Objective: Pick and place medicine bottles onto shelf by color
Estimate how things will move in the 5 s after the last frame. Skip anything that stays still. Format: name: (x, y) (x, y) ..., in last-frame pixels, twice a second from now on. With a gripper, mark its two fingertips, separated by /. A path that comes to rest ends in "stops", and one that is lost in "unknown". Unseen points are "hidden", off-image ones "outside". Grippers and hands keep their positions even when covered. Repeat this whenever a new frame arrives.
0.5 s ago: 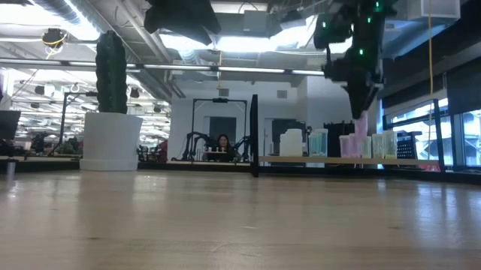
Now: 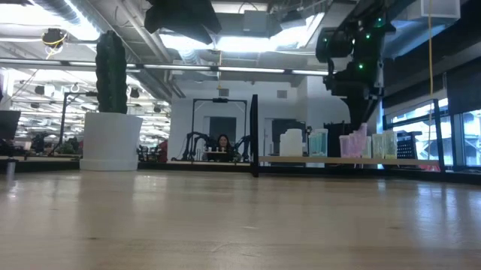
left gripper: (209, 43)/(219, 32) (209, 42)/(219, 32) (208, 40)/(219, 32) (208, 40)/(219, 32) (207, 40)/(218, 31) (204, 36)/(214, 28) outside (110, 22)/(116, 21) (117, 24)/(115, 34) (127, 29)/(115, 55) (138, 34)/(114, 77)
right gripper: (356, 130)/(362, 127) (356, 134)/(362, 132) (356, 138)/(362, 136) (354, 138)/(363, 135) (354, 121)/(363, 118) (356, 58)/(366, 55) (397, 22)/(406, 19) (420, 21)/(429, 20) (415, 32)/(425, 33) (406, 48)/(417, 50) (398, 63)/(410, 67)

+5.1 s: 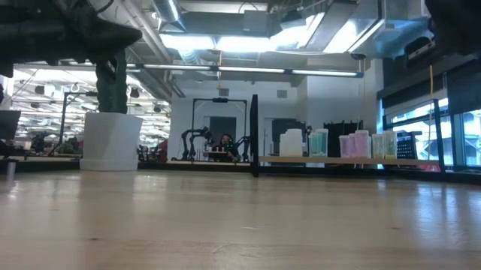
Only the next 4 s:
left gripper: (140, 35)/(114, 81) (139, 47)/(110, 92) (139, 60)/(107, 103) (135, 54)/(102, 97) (129, 35)/(97, 81) (126, 28)/(95, 74) stops
right gripper: (397, 66)/(408, 70) (389, 78)/(402, 79) (382, 90)/(396, 88) (379, 94)/(394, 92) stops

